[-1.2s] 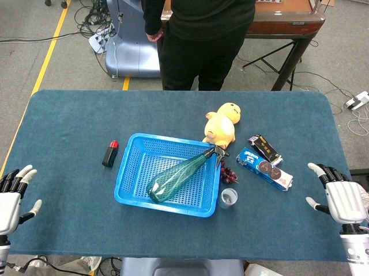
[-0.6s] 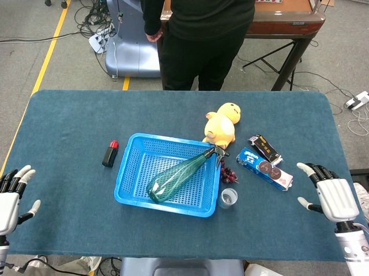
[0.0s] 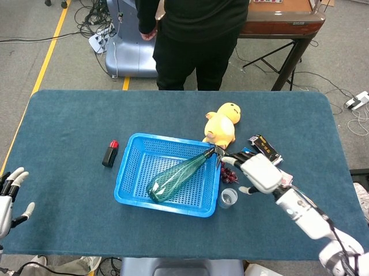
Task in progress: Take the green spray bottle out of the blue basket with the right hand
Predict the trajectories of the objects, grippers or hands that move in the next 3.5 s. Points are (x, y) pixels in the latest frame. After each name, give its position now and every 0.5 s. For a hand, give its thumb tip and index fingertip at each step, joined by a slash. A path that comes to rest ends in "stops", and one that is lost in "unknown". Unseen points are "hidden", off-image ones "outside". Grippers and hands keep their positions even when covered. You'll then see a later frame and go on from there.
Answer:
green spray bottle: (182, 175) (182, 175) (182, 175) (180, 172) (199, 152) (241, 135) (258, 132) (263, 133)
left robot hand: (33, 204)/(27, 173) (27, 206)/(20, 175) (26, 205)/(18, 175) (25, 206)/(17, 175) (25, 204)/(18, 174) (30, 203)/(23, 172) stops
right robot hand: (240, 189)/(223, 159) (200, 179)/(174, 152) (195, 183)/(166, 160) (191, 180)/(168, 160) (207, 161)/(190, 138) (245, 147)/(236, 121) (261, 145)/(257, 120) (260, 147)/(255, 115)

